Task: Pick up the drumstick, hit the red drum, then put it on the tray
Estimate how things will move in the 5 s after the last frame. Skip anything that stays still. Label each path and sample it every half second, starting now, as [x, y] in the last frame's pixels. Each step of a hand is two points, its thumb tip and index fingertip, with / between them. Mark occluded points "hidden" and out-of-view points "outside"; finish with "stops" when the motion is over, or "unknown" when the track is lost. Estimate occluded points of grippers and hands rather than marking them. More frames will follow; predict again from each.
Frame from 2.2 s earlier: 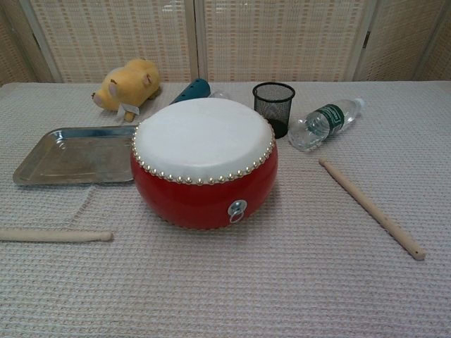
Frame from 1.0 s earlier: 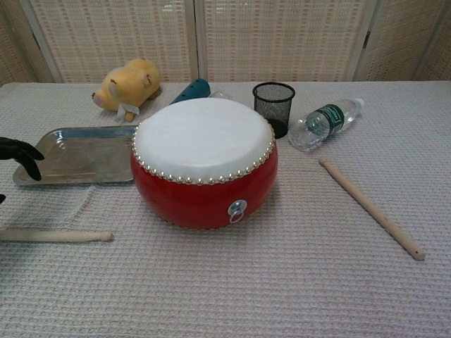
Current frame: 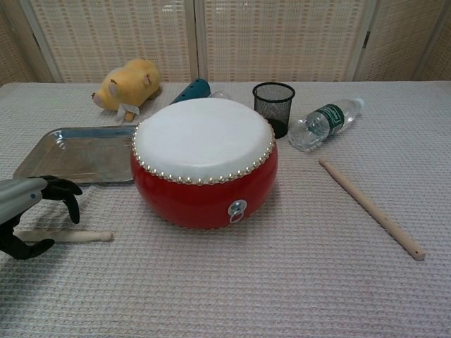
wooden drumstick: [38, 235] [38, 236] [36, 239] [35, 233] [21, 218] [3, 169] [16, 168] [18, 182] [26, 170] [25, 169] [16, 183]
five-fingered robot hand: [54, 242]/[76, 223] [56, 244]/[75, 227] [55, 251]/[72, 237] [58, 246]/[72, 238] [56, 234]/[68, 224] [31, 188]/[32, 173] [7, 169]/[7, 142] [0, 177]/[5, 152] [8, 157]/[13, 140] [8, 149]/[12, 134] [0, 158]/[3, 138]

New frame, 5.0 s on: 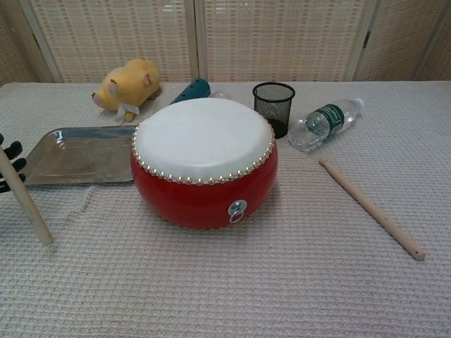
wooden drumstick: [16, 183] [21, 186] [18, 188] [1, 205] [1, 209] [0, 216] [2, 216] [3, 216] [1, 219] [0, 221] [0, 223]
five-fingered robot hand: [0, 158]/[2, 138] [4, 158]/[11, 145] [14, 157]/[26, 141] [12, 163]/[29, 145] [12, 178]/[29, 158] [14, 183]/[28, 162] [17, 186]/[39, 161] [16, 190]/[38, 165] [13, 201]/[26, 179] [10, 218]/[18, 196] [9, 235]/[9, 213]

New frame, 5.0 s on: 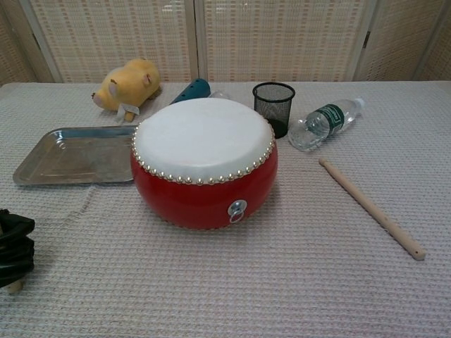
wooden drumstick: [0, 223] [1, 209] hidden [32, 111] [69, 113] [121, 111] [121, 109] [120, 108] [119, 97] [116, 103] [119, 90]
five-fingered robot hand: [8, 237]/[8, 214] [14, 239]/[9, 217] [9, 214]/[4, 195] [26, 161]/[18, 149] [65, 132]/[52, 130] [99, 122]/[83, 126] [98, 120]/[83, 124] [98, 120]/[83, 124] [99, 115]/[84, 116] [96, 118]/[81, 119] [101, 112]/[87, 110]

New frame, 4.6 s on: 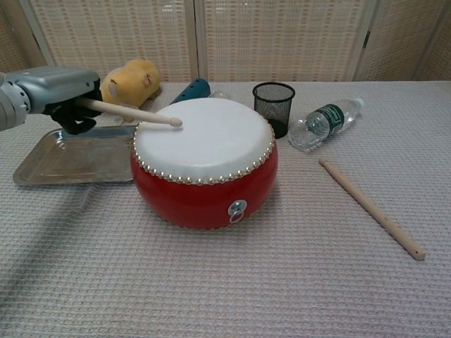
wooden drumstick: [115, 110] [120, 84] [119, 90] [119, 98] [105, 94] [94, 97] [105, 123] [108, 129] [112, 138] [123, 150] [123, 149]
five-fingered robot hand: [94, 122]/[79, 125] [103, 110]/[89, 106] [103, 113]/[89, 110] [101, 117]/[86, 117] [89, 113]/[74, 113] [76, 116]/[66, 113] [80, 134]/[75, 128] [84, 136]/[96, 118] [85, 147]/[109, 106] [86, 148]/[111, 103] [72, 120]/[87, 71]

